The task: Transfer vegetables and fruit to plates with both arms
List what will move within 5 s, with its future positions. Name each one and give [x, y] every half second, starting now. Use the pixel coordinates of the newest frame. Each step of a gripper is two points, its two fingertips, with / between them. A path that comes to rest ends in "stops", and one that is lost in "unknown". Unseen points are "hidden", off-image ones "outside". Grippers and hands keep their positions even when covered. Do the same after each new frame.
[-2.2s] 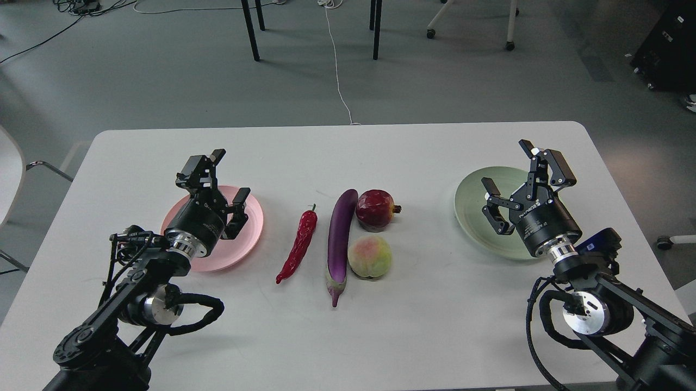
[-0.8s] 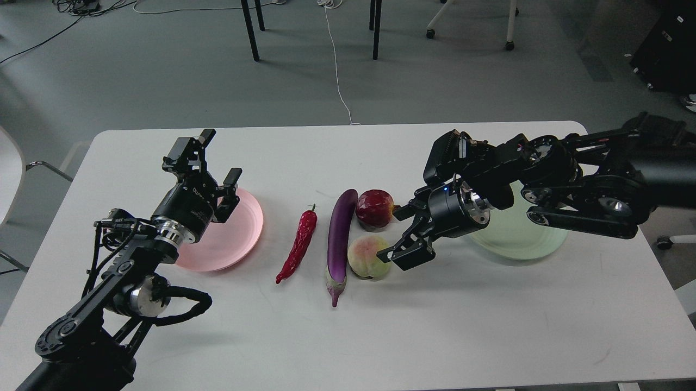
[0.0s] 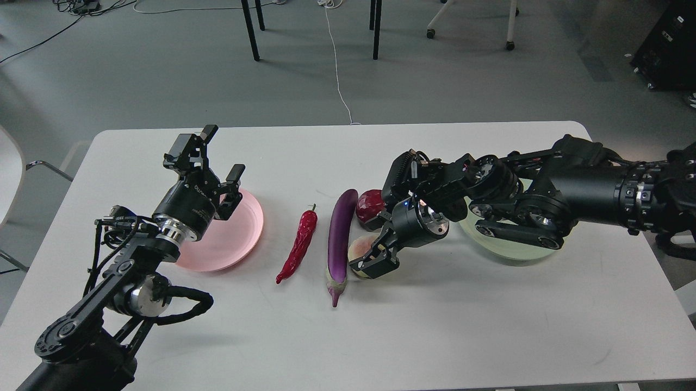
peach: [370, 257] [370, 260] [412, 205] [484, 184] [517, 216] [518, 232] stops
robot's right gripper: [354, 267]/[369, 230] [357, 268]/[367, 244] [371, 222]/[379, 205] [482, 176]/[495, 161] [507, 223]/[527, 202] [494, 207]/[519, 180] [408, 194]/[428, 160] [377, 220]/[396, 187] [367, 221]/[386, 187] [358, 222]/[377, 189] [363, 221]/[383, 192]

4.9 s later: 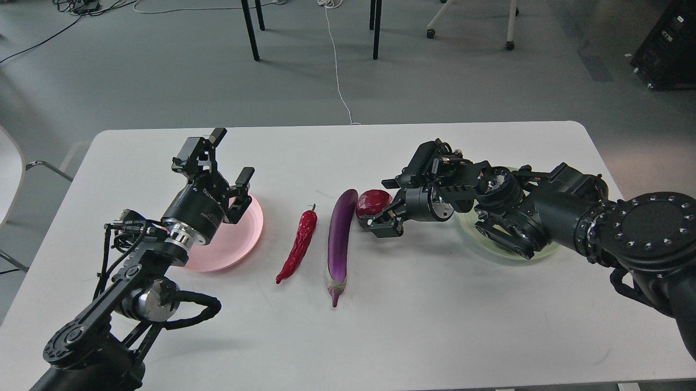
red pomegranate: [375, 209] [417, 188] [474, 162] [532, 185] [535, 194] [537, 198] stops
robot's left gripper: [226, 131]/[254, 167] [225, 133]/[254, 169] [226, 133]/[254, 169] [232, 135]/[259, 171] [231, 136]/[258, 172] [205, 89]/[233, 124] [339, 203]/[310, 188] [373, 223]/[343, 199] [360, 230]/[330, 208] [358, 238]/[329, 216] [347, 236]/[343, 233]
robot's right gripper: [365, 221]/[384, 189] [362, 214]/[372, 200] [425, 164]/[437, 147] [524, 193]/[541, 174] [514, 198]/[541, 169] [475, 92]/[494, 111] [551, 85]/[519, 126] [614, 102]/[574, 142] [608, 104]/[569, 145] stops

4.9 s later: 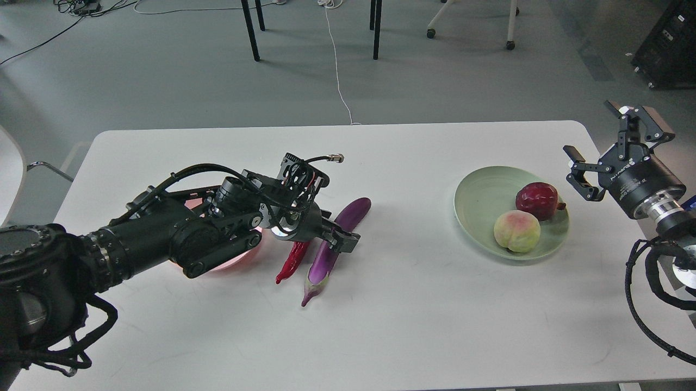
purple eggplant: [333, 248] [312, 241] [243, 216] [197, 228] [179, 232] [180, 233] [184, 234] stops
red chili pepper: [299, 244] [299, 244] [299, 244] [299, 244] [299, 244] [299, 244] [299, 244] [298, 244] [296, 236] [285, 215] [242, 227]
robot's left gripper: [349, 238]/[338, 229] [359, 232]/[356, 230] [285, 184]/[281, 182] [210, 208]/[197, 206] [210, 204]/[174, 201] [304, 194]/[271, 182] [328, 245]/[297, 226] [314, 253]/[288, 235] [302, 244]/[298, 241] [281, 207]/[275, 204] [257, 220]/[222, 220]
robot's right gripper: [608, 103]/[569, 143] [603, 102]/[564, 143] [603, 101]/[563, 142] [596, 104]/[558, 145] stops

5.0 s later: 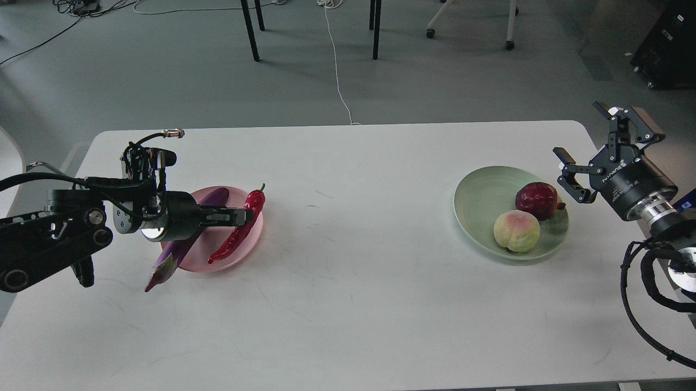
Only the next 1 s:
red chili pepper: [241, 227] [226, 236] [226, 236]
robot's left gripper: [257, 220]/[222, 220] [279, 112]/[263, 141] [211, 70]/[248, 111]
robot's right gripper: [597, 103]/[558, 145] [605, 81]/[564, 124] [553, 76]/[513, 119]

